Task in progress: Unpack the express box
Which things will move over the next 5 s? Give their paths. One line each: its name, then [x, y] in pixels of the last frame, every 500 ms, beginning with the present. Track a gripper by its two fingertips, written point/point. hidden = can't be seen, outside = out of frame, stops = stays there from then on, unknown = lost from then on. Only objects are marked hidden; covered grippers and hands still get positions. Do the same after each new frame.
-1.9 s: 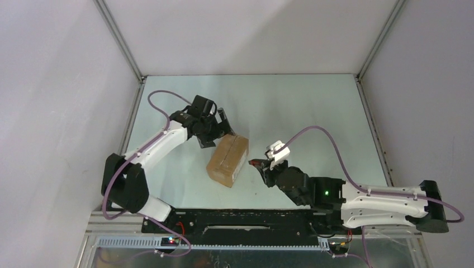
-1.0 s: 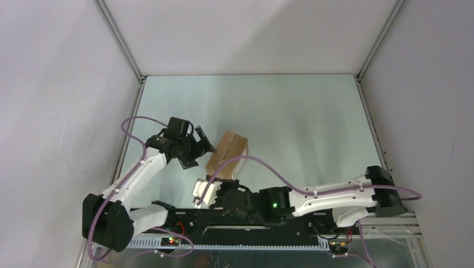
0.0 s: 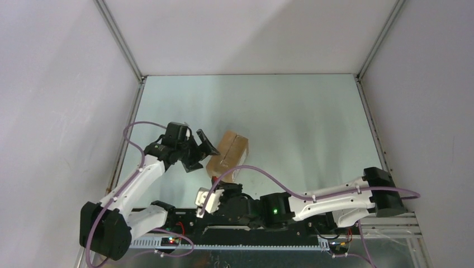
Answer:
taped brown cardboard box: [227, 158] [228, 158] [229, 158] [224, 156] [215, 157] [215, 156] [218, 156] [220, 157] stops
red and black utility knife: [216, 184] hidden [256, 158] [250, 147] [263, 141] [265, 166] [262, 163] stops
robot's left gripper: [203, 166]/[219, 153] [206, 172]/[222, 160] [214, 180]/[228, 170] [219, 172]/[237, 161] [184, 136]/[207, 130] [187, 143]/[206, 134] [196, 152]/[212, 140] [200, 156]/[210, 145] [201, 160]/[209, 149] stops
robot's right gripper: [217, 185]/[218, 180] [244, 181]/[247, 178] [255, 155]/[259, 153] [240, 146]/[244, 144] [260, 139]/[263, 139] [267, 166]/[268, 167] [265, 161]/[266, 163] stops

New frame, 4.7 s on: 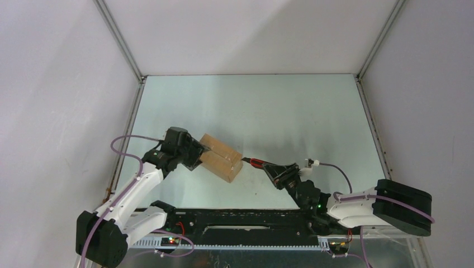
robot's left gripper: [202, 160]/[209, 149] [202, 160]/[209, 149] [204, 159]/[209, 148] [203, 158]/[207, 147] [205, 158]/[209, 147] [205, 161]/[211, 150] [207, 163]/[212, 152] [207, 162]/[213, 150] [210, 166]/[226, 154] [217, 179]/[229, 165] [218, 176]/[226, 164]
robot's right gripper: [264, 163]/[264, 165] [262, 161]/[262, 163] [260, 160]/[260, 162] [255, 160]/[255, 161] [258, 162]/[258, 164] [261, 165]/[262, 167] [261, 163]/[262, 165] [258, 162]/[259, 164] [259, 167]/[260, 168] stops

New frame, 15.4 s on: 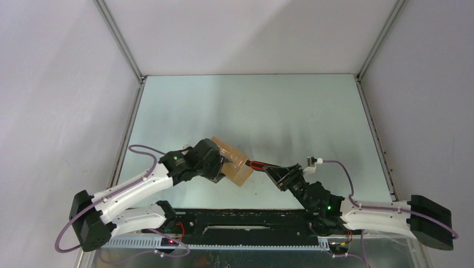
robot's right gripper: [264, 167]/[265, 168] [265, 168]/[266, 170] [256, 168]/[258, 169] [261, 169]/[261, 170] [261, 171]/[262, 172] [254, 170]/[255, 171] [260, 171]/[261, 172] [253, 172]/[254, 173] stops

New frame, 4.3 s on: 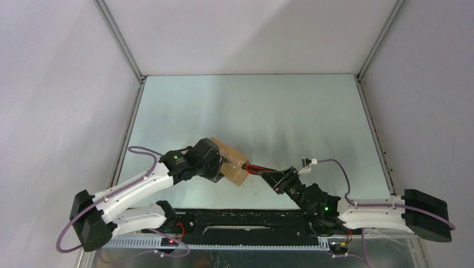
red and black utility knife: [260, 171] [259, 172] [258, 172] [257, 172] [257, 171] [256, 171] [255, 172] [253, 171] [252, 171] stops
robot's left gripper: [224, 172]/[227, 161] [221, 172]/[225, 161] [224, 170]/[228, 160] [221, 172]/[226, 162] [223, 171]/[227, 161] [222, 171]/[227, 162] [221, 172]/[227, 163] [218, 175]/[227, 161] [217, 177]/[226, 163] [221, 172]/[224, 169] [215, 177]/[229, 161]
robot's right gripper: [259, 173]/[260, 174] [254, 173]/[255, 174] [259, 172]/[260, 173] [254, 174]/[255, 174] [256, 172]/[257, 173] [255, 172]/[256, 173] [254, 173]/[255, 174] [250, 173]/[252, 174] [250, 173]/[251, 173] [252, 171]/[254, 172] [248, 172]/[250, 172]

